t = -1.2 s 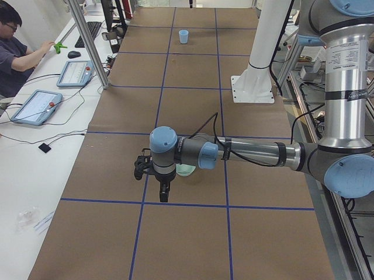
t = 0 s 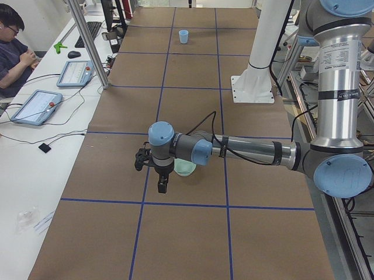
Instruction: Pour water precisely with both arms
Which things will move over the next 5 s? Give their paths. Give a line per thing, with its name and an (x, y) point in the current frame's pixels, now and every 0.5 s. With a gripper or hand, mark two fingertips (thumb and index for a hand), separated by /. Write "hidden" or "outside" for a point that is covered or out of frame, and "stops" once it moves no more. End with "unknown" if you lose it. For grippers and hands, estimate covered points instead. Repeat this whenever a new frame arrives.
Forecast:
pale green bowl: (185, 167) (185, 167) (185, 167) (185, 167) (185, 167) (184, 165) (180, 156) (172, 137) (167, 119) (168, 103) (169, 86)
robot's left gripper: (164, 190)/(168, 172) (163, 180)/(167, 163) (169, 175)/(170, 159) (176, 178)/(176, 162) (181, 179)/(182, 163) (185, 178)/(185, 168) (187, 171)/(187, 171) (184, 154)/(184, 154) (167, 121)/(167, 121) (168, 93)/(167, 93) (172, 88)/(172, 87)

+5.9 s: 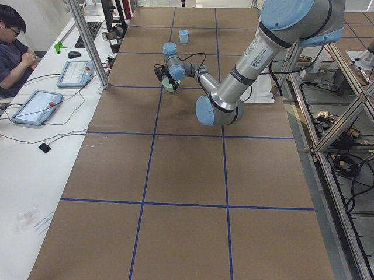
robot's left gripper: (174, 90)/(171, 84) (166, 81)/(161, 71) (163, 85)/(158, 74) (163, 88)/(158, 77) (163, 90)/(158, 79) (164, 91)/(159, 81) (164, 92)/(159, 81) (164, 93)/(159, 82) (165, 102)/(162, 90) (164, 114)/(162, 101) (165, 116)/(163, 104)
robot's right gripper: (184, 7)/(185, 3) (182, 8)/(182, 4) (189, 13)/(191, 6) (194, 17)/(198, 10) (196, 28)/(201, 20) (192, 34)/(198, 26) (188, 35)/(194, 27) (187, 39)/(193, 32) stops

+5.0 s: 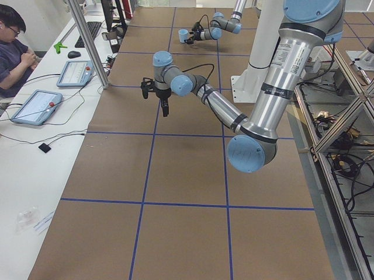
light blue cup: (183, 36) (183, 36) (182, 35) (182, 35) (182, 35) (180, 33) (176, 30) (173, 27) (173, 32) (173, 38) (174, 44)
robot's left gripper: (165, 116)/(163, 104) (166, 118)/(164, 106) (166, 119)/(164, 106) (167, 119)/(164, 107) (167, 119)/(165, 107) (167, 119)/(165, 107) (167, 119)/(165, 106) (167, 118)/(165, 106) (167, 118)/(164, 106) (163, 121)/(162, 108) (159, 124)/(159, 111)
robot's right gripper: (186, 41)/(190, 33) (184, 39)/(189, 31) (182, 41)/(187, 33) (181, 40)/(186, 33) (180, 40)/(185, 32) (178, 40)/(183, 33) (176, 36)/(180, 31) (172, 33)/(175, 27) (168, 38)/(170, 33) (171, 45)/(171, 40) (177, 52)/(175, 48)

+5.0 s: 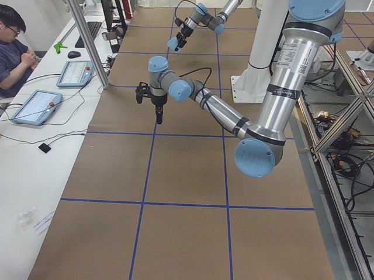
light blue cup: (174, 44) (175, 48) (176, 53) (176, 58) (175, 63) (175, 65) (176, 67) (177, 68) (180, 67) stops
hand on the left: (31, 50)/(35, 55) (31, 50)/(35, 55) (31, 50)/(35, 55) (31, 50)/(35, 55) (31, 50)/(36, 55) (32, 50)/(36, 55) (33, 50)/(37, 55) (33, 50)/(37, 55) (32, 52)/(36, 56) (28, 51)/(33, 55) (13, 34)/(19, 38)
hand on the right: (36, 60)/(32, 66) (36, 60)/(32, 66) (36, 60)/(32, 66) (36, 60)/(32, 66) (36, 60)/(32, 66) (36, 60)/(32, 66) (36, 60)/(33, 66) (37, 59)/(33, 65) (36, 59)/(30, 64) (32, 55)/(26, 59) (16, 33)/(9, 37)
robot's left gripper: (159, 124)/(160, 111) (155, 130)/(157, 116) (155, 132)/(157, 119) (155, 136)/(157, 122) (156, 137)/(157, 124) stops
robot's right gripper: (177, 51)/(174, 47) (180, 56)/(176, 52) (179, 61)/(176, 57) (180, 68)/(176, 64) (181, 72)/(177, 67) (179, 74)/(175, 69) (181, 75)/(177, 69) (185, 74)/(181, 69) (188, 74)/(184, 68) stops

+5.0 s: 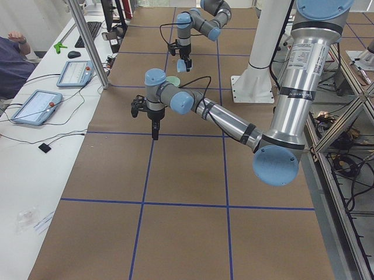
light blue cup: (182, 65) (178, 62) (174, 59) (170, 52) (167, 40) (169, 29) (172, 18) (175, 14) (178, 17) (181, 24) (182, 25)
robot's right gripper: (190, 72)/(186, 66) (186, 71)/(183, 66) (181, 70)/(177, 66) (176, 59)/(173, 54) (170, 49)/(170, 43) (168, 30)/(170, 24) (171, 21)/(174, 16) (173, 17)/(177, 13) (175, 23)/(179, 20) (178, 30)/(182, 26) (179, 30)/(183, 26)

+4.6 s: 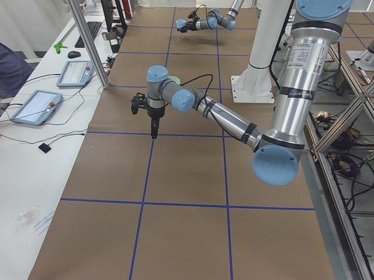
robot's right gripper: (178, 30)/(182, 26) (179, 30)/(183, 25) (180, 29)/(183, 25) (180, 30)/(184, 26) (181, 31)/(185, 27) (181, 31)/(185, 26) (181, 31)/(186, 25) (184, 29)/(188, 24) (185, 30)/(189, 24) (187, 29)/(191, 23) (189, 24)/(193, 18)

